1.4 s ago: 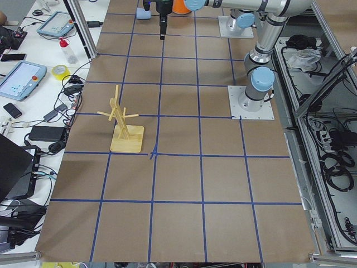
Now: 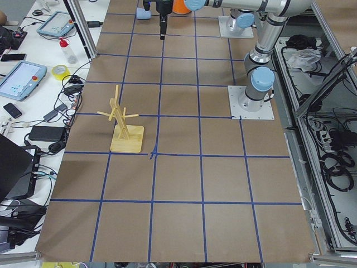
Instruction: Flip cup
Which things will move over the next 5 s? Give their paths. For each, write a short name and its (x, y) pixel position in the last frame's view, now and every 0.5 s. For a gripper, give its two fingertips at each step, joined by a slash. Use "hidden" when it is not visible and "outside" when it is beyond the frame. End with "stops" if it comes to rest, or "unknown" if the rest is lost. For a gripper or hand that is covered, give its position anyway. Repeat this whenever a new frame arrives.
robot's right gripper: outside outside (147, 4)/outside (145, 12)/(146, 6) (143, 16)/(144, 9) (142, 18)/(143, 11) (141, 19)/(142, 12) (141, 19)/(142, 13) (141, 21)/(141, 15) stops

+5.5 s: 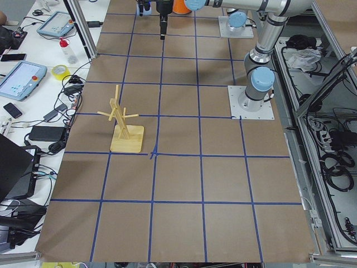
light blue cup: (143, 10) (144, 14) (148, 26) (151, 36) (155, 44) (158, 53) (160, 57) (160, 58) stops
robot's right gripper: (141, 17)/(141, 15) (143, 20)/(142, 19) (148, 31)/(146, 29) (156, 44)/(153, 43) (160, 54)/(156, 53) (162, 62)/(158, 62) (162, 64)/(158, 64) (162, 65)/(159, 65) (163, 66)/(158, 65) (165, 65)/(156, 64) (166, 65)/(156, 64)

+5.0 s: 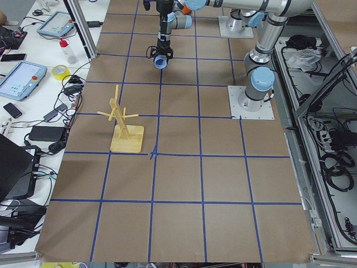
light blue cup: (160, 60) (160, 60) (160, 60) (160, 60) (160, 60) (160, 60) (160, 60) (159, 59) (158, 57) (154, 55) (142, 55)
robot's left gripper: (162, 40)/(162, 29) (162, 40)/(162, 29) (162, 42)/(162, 31) (158, 47)/(157, 34) (159, 57)/(158, 44) (158, 66)/(157, 52) (157, 68)/(157, 54) (159, 64)/(157, 51) (158, 59)/(158, 55) (154, 50)/(154, 49) (141, 49)/(141, 48)
robot's right gripper: (166, 65)/(156, 64) (166, 65)/(155, 63) (167, 56)/(157, 55) (168, 38)/(158, 37) (173, 16)/(162, 13) (182, 0)/outside outside outside outside stops

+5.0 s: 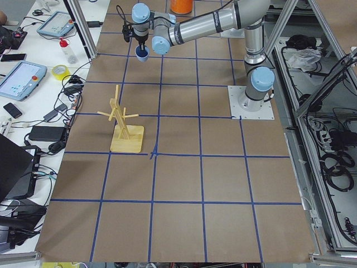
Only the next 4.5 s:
light blue cup: (142, 54) (135, 71) (133, 82) (133, 87) (134, 92) stops
robot's left gripper: (142, 48)/(142, 47) (135, 66)/(135, 66) (134, 81)/(134, 81) (136, 85)/(136, 84) (136, 86)/(136, 85) (135, 87)/(136, 84) (132, 85)/(136, 75) (138, 65)/(142, 56) (152, 48)/(155, 38) (157, 41)/(160, 31)

